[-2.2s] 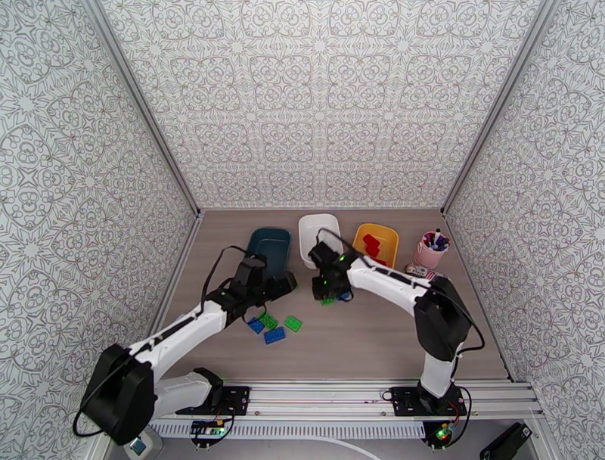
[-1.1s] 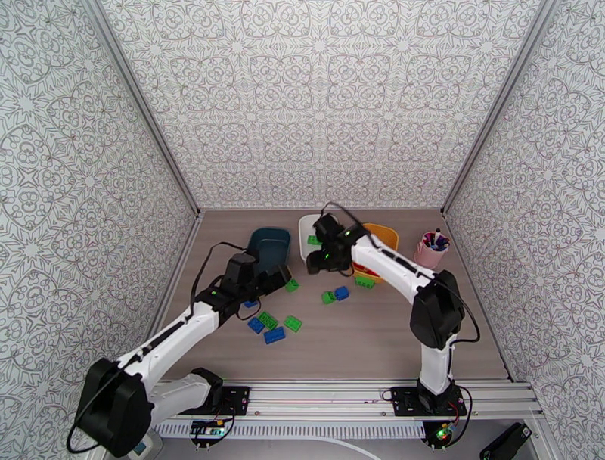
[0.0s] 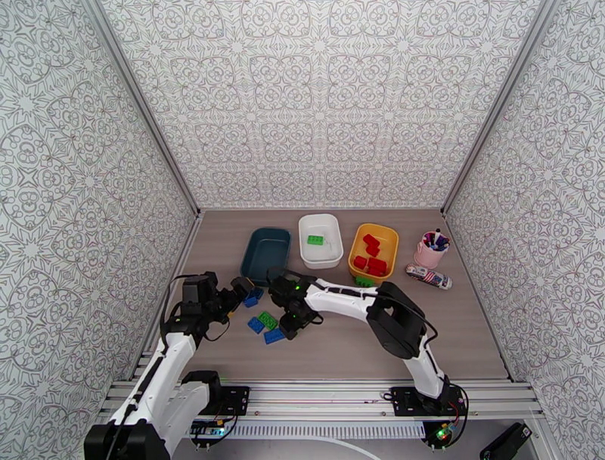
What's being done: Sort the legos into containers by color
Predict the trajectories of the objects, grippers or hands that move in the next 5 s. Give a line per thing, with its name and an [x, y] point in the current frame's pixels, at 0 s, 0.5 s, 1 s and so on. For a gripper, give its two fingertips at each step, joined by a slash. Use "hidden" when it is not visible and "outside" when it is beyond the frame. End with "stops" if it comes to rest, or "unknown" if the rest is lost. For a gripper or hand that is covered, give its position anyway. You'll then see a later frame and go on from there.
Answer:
small green lego brick: hidden hidden [328, 297] [328, 297] [328, 297] hidden hidden hidden [324, 295] hidden [326, 247]
left gripper: [252, 289]/[246, 279] [252, 289]/[246, 279] [279, 282]/[274, 272] [298, 269]/[293, 258] [291, 281]/[286, 270] [287, 291]/[283, 280] [287, 293]/[284, 281] [285, 293]/[282, 281] [285, 293]/[282, 282] [292, 282]/[288, 271] [300, 262]/[297, 249]
right gripper: [290, 336]/[283, 323] [293, 330]/[285, 319] [310, 294]/[306, 282] [318, 250]/[317, 236] [318, 254]/[317, 240] [314, 290]/[312, 276] [311, 309]/[309, 294] [309, 303]/[307, 288] [317, 298]/[315, 286] [319, 279]/[316, 268] [320, 238]/[319, 224]

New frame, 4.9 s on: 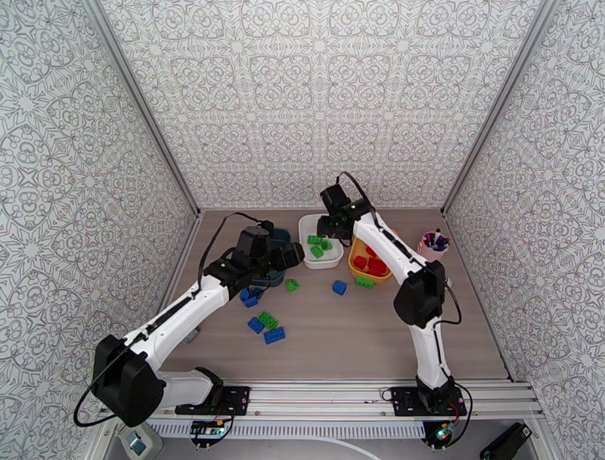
small green lego brick: [292, 285] [292, 285] [292, 285] hidden hidden hidden hidden hidden hidden hidden [319, 253]
left gripper: [302, 257]/[299, 245] [292, 278]/[288, 266] [274, 284]/[269, 274] [268, 289]/[263, 278] [264, 292]/[259, 281] [264, 292]/[259, 281] [268, 294]/[263, 283] [291, 275]/[286, 264] [281, 279]/[275, 268] [270, 283]/[264, 273] [250, 287]/[244, 277]
right gripper: [320, 236]/[320, 221] [318, 249]/[317, 234] [296, 275]/[293, 260] [288, 290]/[284, 275] [285, 297]/[280, 283] [288, 293]/[284, 282] [293, 294]/[288, 284] [313, 267]/[310, 256] [304, 277]/[300, 264] [295, 287]/[290, 273] [272, 314]/[265, 301]

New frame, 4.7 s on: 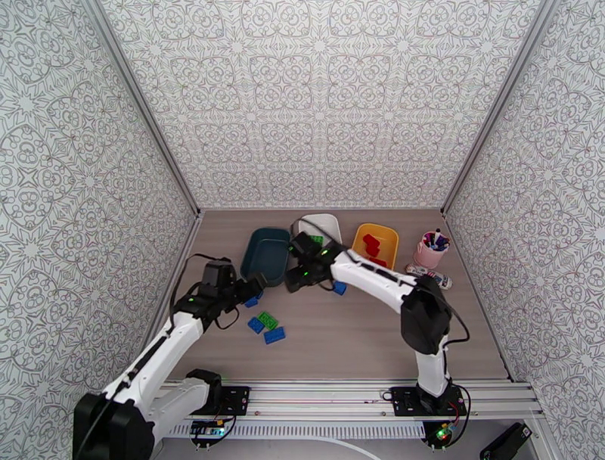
green rectangular lego brick: [268, 321] [268, 321] hidden hidden hidden hidden hidden [314, 244] [318, 253] [320, 258] [320, 258]
left gripper: [266, 285]/[260, 274] [240, 289]/[233, 279] [240, 289]/[233, 279] [240, 290]/[233, 281] [245, 292]/[237, 283] [268, 289]/[262, 278] [296, 284]/[291, 273] [302, 281]/[297, 270] [304, 282]/[300, 270] [309, 284]/[304, 272] [312, 285]/[307, 273]
right gripper: [291, 291]/[286, 276] [259, 330]/[251, 317] [266, 334]/[257, 321] [268, 329]/[261, 319] [275, 324]/[267, 313] [293, 303]/[288, 292] [315, 278]/[312, 266] [315, 249]/[314, 235] [324, 257]/[323, 242] [338, 279]/[338, 265] [347, 291]/[347, 277]

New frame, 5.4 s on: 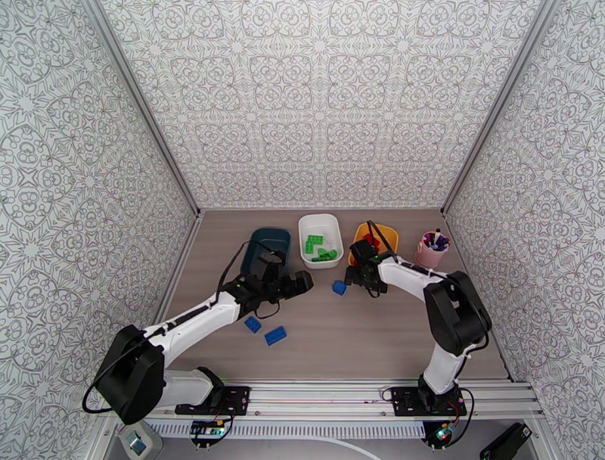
green rectangular lego brick: hidden [362, 281] hidden hidden [323, 246] stops
left gripper: [312, 285]/[307, 273] [311, 287]/[306, 274] [305, 284]/[301, 272] [285, 284]/[281, 273] [284, 293]/[281, 281] [296, 297]/[294, 284] [320, 303]/[322, 290] [341, 301]/[345, 289] [336, 292]/[340, 280] [319, 281]/[322, 269] [302, 272]/[305, 259]
right gripper: [351, 285]/[352, 271] [355, 284]/[356, 273] [352, 278]/[354, 267] [334, 253]/[336, 240] [324, 243]/[326, 229] [336, 263]/[338, 248] [351, 279]/[354, 264] [361, 282]/[363, 267] [355, 278]/[358, 264] [344, 275]/[345, 260] [333, 272]/[334, 256]

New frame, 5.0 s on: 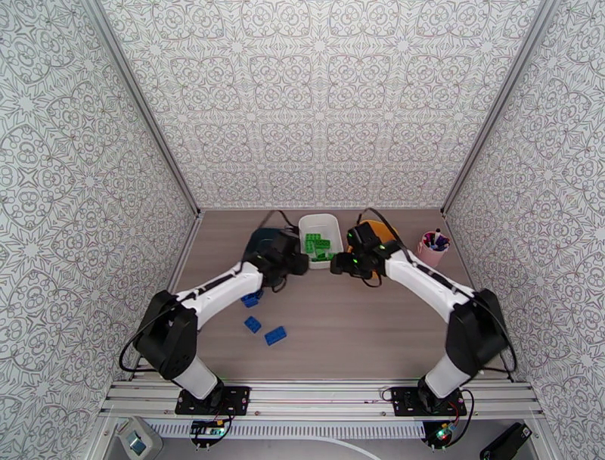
green rectangular lego brick: [313, 238] [313, 238] [316, 243] [319, 248] [321, 253] stops
green rectangular lego brick: [309, 247] [309, 247] [311, 252] [314, 258] [316, 262] stops
small green lego brick: [332, 256] [332, 256] [334, 263] [336, 270] [337, 276] [337, 276] [337, 276] [337, 276] [337, 276] hidden hidden
small green lego brick: [320, 253] [320, 253] [321, 259] [323, 266] [325, 272] stops
green rectangular lego brick: [320, 258] [320, 258] [321, 265] [322, 272] [323, 278] stops
green rectangular lego brick: [322, 244] [322, 244] [325, 250] [327, 256] [329, 261] stops
medium blue lego brick: [252, 325] [252, 325] hidden hidden hidden hidden hidden [267, 318] [262, 320] hidden hidden
white plastic container: [320, 241] [320, 241] [323, 247] [325, 252] [327, 257] stops
left gripper: [302, 272]/[305, 259] [283, 260]/[282, 247] [283, 277]/[281, 264] [285, 297]/[282, 284] [287, 313]/[284, 301] [295, 312]/[292, 298] [284, 314]/[279, 301] [268, 321]/[275, 308] [259, 324]/[269, 314] [259, 296]/[270, 287] [267, 292]/[273, 282]
right gripper: [333, 272]/[334, 256] [313, 249]/[313, 235] [314, 252]/[314, 238] [316, 257]/[316, 242] [320, 262]/[320, 247] [334, 270]/[334, 254] [334, 274]/[334, 259] [335, 276]/[335, 260] [335, 277]/[336, 261] [330, 282]/[330, 266] [328, 290]/[328, 274]

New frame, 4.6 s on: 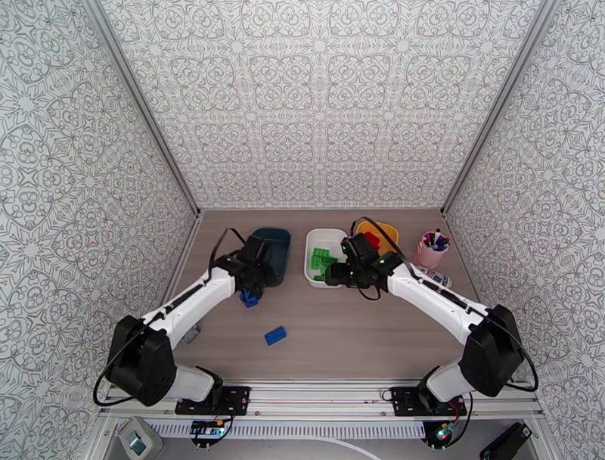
long blue lego brick: [275, 335] [275, 335] [275, 335] hidden hidden hidden hidden hidden [259, 271] stops
left gripper: [260, 286]/[270, 277] [270, 295]/[274, 284] [280, 304]/[278, 291] [279, 321]/[283, 307] [275, 340]/[289, 325] [271, 342]/[284, 331] [273, 318]/[284, 308] [263, 272]/[272, 261] [264, 265]/[263, 253] [256, 295]/[258, 283] [251, 304]/[257, 293]
right gripper: [328, 283]/[328, 268] [328, 292]/[328, 277] [327, 302]/[327, 286] [329, 308]/[329, 292] [331, 313]/[331, 296] [332, 314]/[332, 297] [318, 315]/[317, 299] [294, 307]/[293, 291] [295, 310]/[294, 293] stops

